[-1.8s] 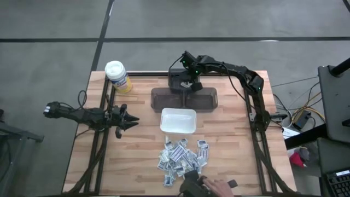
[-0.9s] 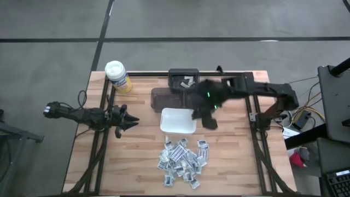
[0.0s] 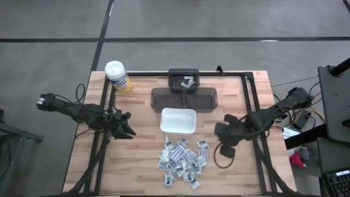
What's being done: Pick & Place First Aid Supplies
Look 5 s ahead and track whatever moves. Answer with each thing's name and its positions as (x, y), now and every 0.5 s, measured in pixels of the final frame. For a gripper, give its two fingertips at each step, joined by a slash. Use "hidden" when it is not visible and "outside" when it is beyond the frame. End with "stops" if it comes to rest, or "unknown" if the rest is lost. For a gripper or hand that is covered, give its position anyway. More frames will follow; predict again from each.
robot's left gripper: (138, 136)/(136, 139) (152, 140)/(151, 144) (159, 145)/(160, 148) (159, 154)/(160, 157) (159, 155)/(160, 159) (161, 154)/(161, 158) (162, 158)/(163, 161) (167, 161)/(168, 164) (164, 165)/(166, 168) (166, 164)/(168, 168) (163, 163)/(165, 167)
robot's right gripper: (219, 140)/(219, 138) (226, 132)/(226, 131) (233, 128)/(232, 126) (236, 126)/(235, 124) stops

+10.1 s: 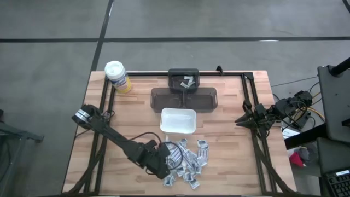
small white first aid packet: (167, 159) (165, 150) (164, 140) (166, 121) (170, 96) (175, 81) (180, 82) (185, 83) stops
robot's left gripper: (167, 160)/(167, 160) (167, 160)/(167, 160) (163, 142)/(163, 142) (162, 123)/(162, 123) (169, 96)/(169, 96) (173, 74)/(173, 74) (184, 68)/(184, 68) (187, 76)/(187, 76) (184, 80)/(184, 80) (184, 80)/(184, 81) (182, 76)/(185, 78)

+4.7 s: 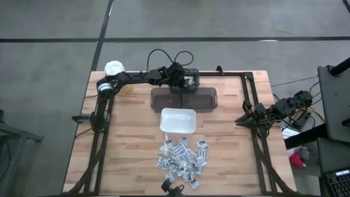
robot's left gripper: (183, 79)/(185, 81) (180, 82)/(183, 84) (170, 114)/(172, 118) (159, 140)/(160, 145) (158, 145)/(159, 149) (159, 150)/(160, 154) (160, 150)/(161, 155) (158, 150)/(160, 154) (159, 153)/(159, 153) (155, 154)/(155, 154) (167, 140)/(167, 140)

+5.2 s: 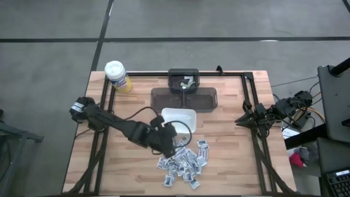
small white first aid packet: (174, 141) hidden (184, 80) (184, 80) hidden hidden hidden (184, 83) stops
robot's left gripper: (175, 133)/(175, 133) (186, 94)/(186, 94) (180, 74)/(180, 74) (183, 71)/(183, 71) (184, 75)/(184, 75) (183, 82)/(183, 82) (183, 81)/(184, 82) (177, 79)/(178, 83) (163, 89)/(165, 93) (168, 126)/(168, 131) (174, 144)/(174, 150)

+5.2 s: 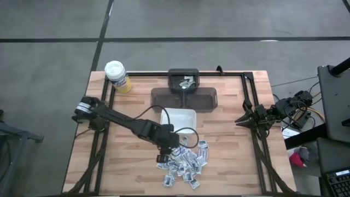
robot's left gripper: (174, 145)/(173, 151) (174, 147)/(173, 152) (172, 147)/(171, 152) (173, 148)/(172, 153) (172, 150)/(172, 155) (173, 151)/(172, 156) (173, 153)/(173, 154) (171, 159)/(171, 159) (170, 161)/(170, 162) (171, 160)/(172, 163) (172, 161)/(174, 164)

